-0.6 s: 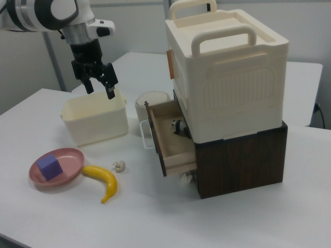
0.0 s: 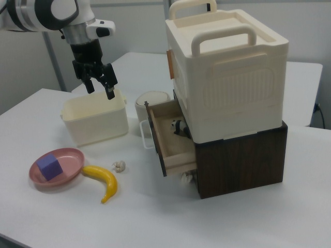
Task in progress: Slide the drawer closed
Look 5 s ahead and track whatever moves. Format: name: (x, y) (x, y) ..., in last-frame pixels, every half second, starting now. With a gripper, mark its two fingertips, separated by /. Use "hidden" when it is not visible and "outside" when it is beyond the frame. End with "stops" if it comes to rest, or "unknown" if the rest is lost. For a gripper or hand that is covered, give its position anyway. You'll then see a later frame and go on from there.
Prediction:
wooden drawer with white handle: (169, 136) (169, 136) (169, 136) (169, 136) (169, 136) (169, 136) (169, 136) (169, 136) (169, 136) (170, 136) (177, 134)
gripper: (112, 98)/(93, 93) (112, 98)/(93, 93) (112, 98)/(94, 93) (113, 97)/(93, 93) (112, 98)/(93, 94) (111, 100)/(92, 95) (104, 107)/(92, 105) (99, 124)/(99, 124) (115, 142)/(114, 142) (143, 154)/(143, 153) (167, 154)/(167, 153)

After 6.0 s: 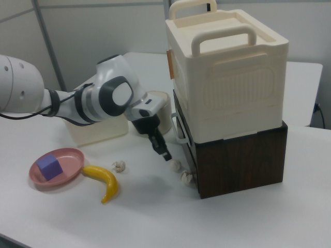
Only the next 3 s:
gripper: (173, 159)/(173, 159) (140, 148)/(140, 148) (113, 119)/(112, 119) (104, 106)/(94, 104) (107, 102)/(88, 98) (112, 93)/(92, 88) (115, 93)/(96, 86)

